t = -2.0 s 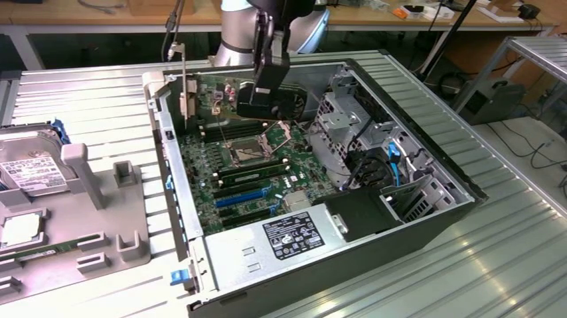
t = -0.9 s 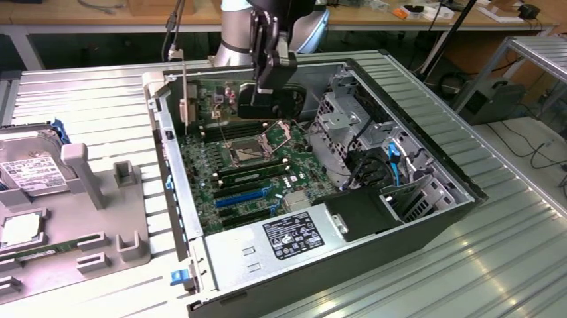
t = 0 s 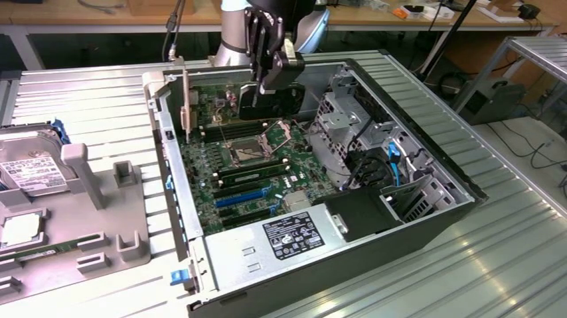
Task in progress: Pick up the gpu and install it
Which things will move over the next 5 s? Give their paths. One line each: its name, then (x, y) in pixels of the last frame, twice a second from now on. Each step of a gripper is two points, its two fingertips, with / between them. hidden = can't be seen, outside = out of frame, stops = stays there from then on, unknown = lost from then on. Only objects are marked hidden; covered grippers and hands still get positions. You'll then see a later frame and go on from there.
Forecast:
green graphics card with black fan: (245, 103) (246, 103) (249, 102) (250, 103) (251, 104) (251, 105) (253, 106) (255, 108) (257, 109) (260, 110) (261, 111)
gripper: (316, 90)/(320, 98) (316, 90)/(320, 98) (319, 90)/(322, 97) (321, 90)/(325, 97) (321, 91)/(325, 98) (321, 92)/(324, 99) (321, 94)/(325, 101) (324, 95)/(327, 102) (326, 96)/(329, 103) stops

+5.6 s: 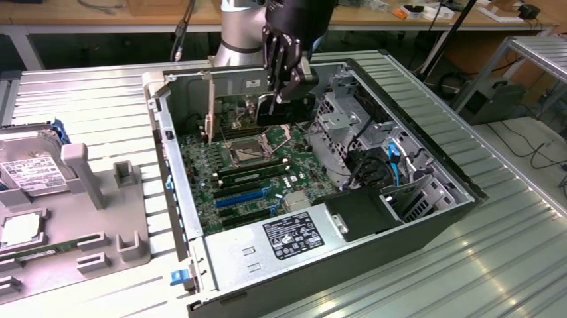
green graphics card with black fan: (261, 112) (261, 114) (261, 116) (261, 120) (260, 124) (260, 128) (258, 133) (258, 136) (257, 138) stops
gripper: (328, 100)/(332, 107) (328, 101)/(332, 108) (327, 104)/(331, 111) (326, 107)/(330, 114) (325, 110)/(329, 117) (324, 115)/(328, 121) (324, 118)/(327, 125) (322, 122)/(326, 129) (322, 126)/(325, 132) stops

